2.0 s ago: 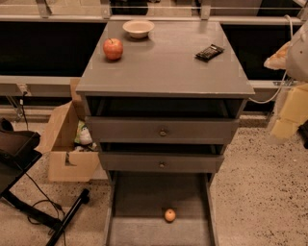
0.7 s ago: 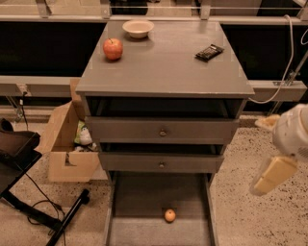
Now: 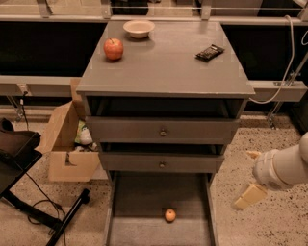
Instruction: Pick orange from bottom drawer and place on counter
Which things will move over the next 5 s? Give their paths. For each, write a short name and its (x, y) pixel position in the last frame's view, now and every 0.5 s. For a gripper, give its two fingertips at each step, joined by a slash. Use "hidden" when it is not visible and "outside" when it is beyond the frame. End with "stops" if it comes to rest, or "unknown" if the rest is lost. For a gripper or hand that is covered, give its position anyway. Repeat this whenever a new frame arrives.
white robot gripper with yellow fingers: (235, 207)/(247, 153) (229, 200)/(244, 148) (223, 197)/(237, 147) (202, 195)/(218, 154) (190, 194)/(208, 159) (185, 206)/(202, 173) (184, 212)/(199, 180) (179, 215)/(192, 181) (174, 221)/(182, 188) (171, 225)/(176, 193) (169, 228)/(172, 199)

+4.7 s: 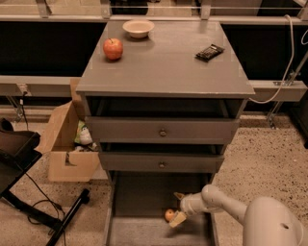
orange: (170, 215) (170, 215) (170, 215) (169, 216) (168, 217) (173, 198) (177, 177) (183, 146) (184, 115) (188, 97) (189, 87)
white robot gripper with yellow fingers: (171, 225)/(175, 194) (168, 230)/(171, 202) (166, 227)/(169, 207) (165, 222)/(168, 209) (164, 224)/(167, 210) (167, 204)/(170, 191) (170, 183)/(174, 170) (174, 153)/(179, 140) (175, 123)/(180, 111) (177, 104)/(183, 92) (177, 93)/(184, 83)

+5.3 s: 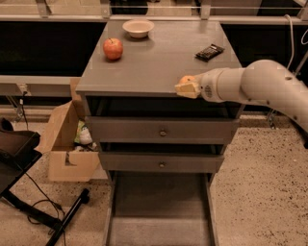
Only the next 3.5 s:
orange: (188, 84) (178, 80) (174, 78) stops
white robot gripper with yellow fingers: (177, 89)/(184, 80) (166, 85)/(175, 76) (164, 84)/(173, 74) (163, 84)/(174, 74) (163, 85)/(175, 74) (155, 95)/(192, 71) (156, 91)/(194, 67) (166, 73)/(212, 43)

